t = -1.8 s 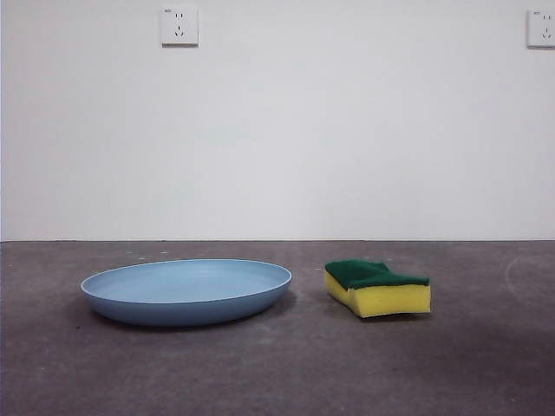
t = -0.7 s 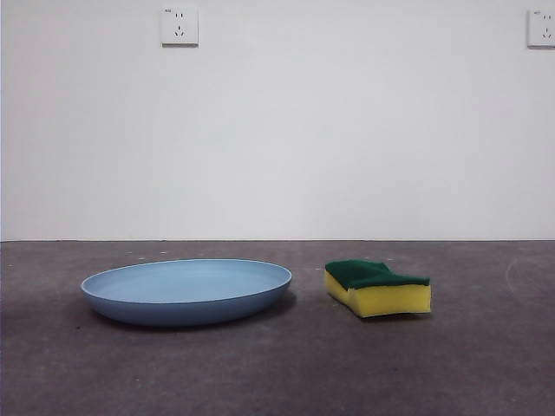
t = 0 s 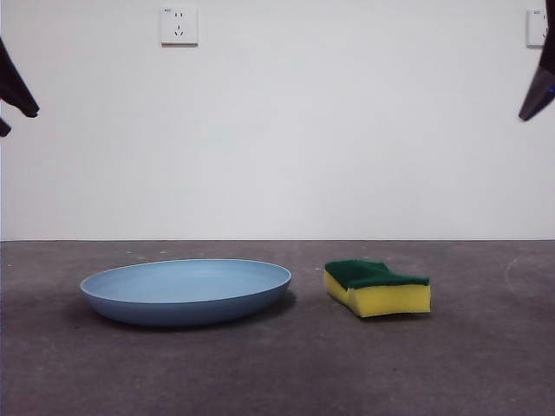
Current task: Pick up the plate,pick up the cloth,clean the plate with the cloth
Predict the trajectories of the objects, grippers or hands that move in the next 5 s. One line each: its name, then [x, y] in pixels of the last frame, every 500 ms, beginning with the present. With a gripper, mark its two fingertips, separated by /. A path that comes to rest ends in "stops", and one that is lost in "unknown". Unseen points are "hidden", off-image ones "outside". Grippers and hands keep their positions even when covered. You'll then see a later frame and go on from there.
blue plate: [186, 291] [186, 291] [186, 291] [186, 291] [189, 291] [184, 249] [151, 151] [131, 116] [124, 174] [218, 213] [262, 223]
yellow and green sponge: [377, 289] [377, 289] [377, 289] [377, 289] [377, 289] [377, 289] [377, 289] [376, 290] [365, 246] [294, 185] [303, 222]
left gripper: [7, 133]/[35, 114] [34, 178]/[76, 152] [70, 232]/[115, 212] [84, 278]/[130, 263] [101, 292]/[125, 285] [106, 237]/[113, 234] [71, 131]/[78, 128] [46, 95]/[53, 92] [45, 144]/[52, 141] [134, 183]/[141, 180] [175, 189]/[182, 186]
right gripper: [522, 118]/[553, 149] [515, 114]/[553, 146] [513, 113]/[553, 145] [513, 113]/[553, 145] [507, 109]/[553, 141] [456, 111]/[515, 143] [383, 180]/[445, 192] [360, 266]/[403, 265] [361, 239]/[380, 236] [298, 174]/[309, 173] [300, 215]/[312, 213]

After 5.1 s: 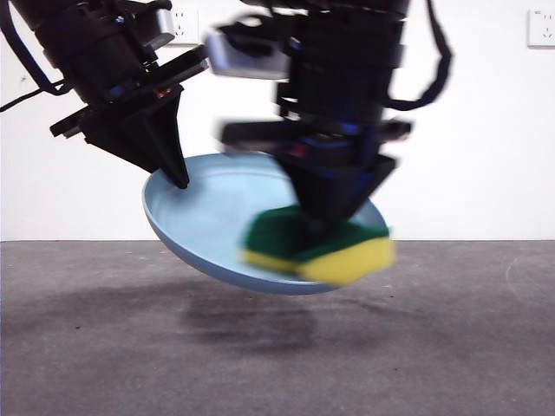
blue plate: [265, 224] [278, 210] [286, 206] [274, 212] [228, 250] [193, 288] [188, 291] stops
yellow and green sponge: [318, 245] [321, 179] [355, 187] [337, 165] [306, 102] [356, 69] [375, 121] [399, 253] [405, 288] stops
left gripper: [178, 188]/[185, 185] [182, 191]/[189, 188] [190, 184]/[197, 181] [183, 184]/[189, 181] [147, 224]/[154, 220] [119, 251]/[139, 248] [103, 173]/[147, 162] [71, 74]/[117, 52] [55, 49]/[93, 33] outside [0, 78]/[1, 61]
right gripper: [312, 240]/[324, 237] [321, 173]/[331, 171] [350, 180]/[361, 177] [333, 158]/[344, 156] [306, 94]/[318, 95] [358, 59]/[369, 59] [370, 112]/[396, 111] [361, 244]/[431, 245] [377, 204]/[437, 209] outside [501, 38]/[553, 48]

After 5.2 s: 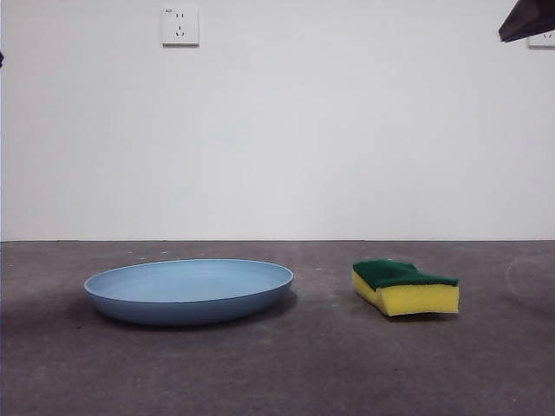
left gripper: [0, 78]/[1, 61] [0, 99]/[1, 84] outside outside outside outside outside outside outside outside outside

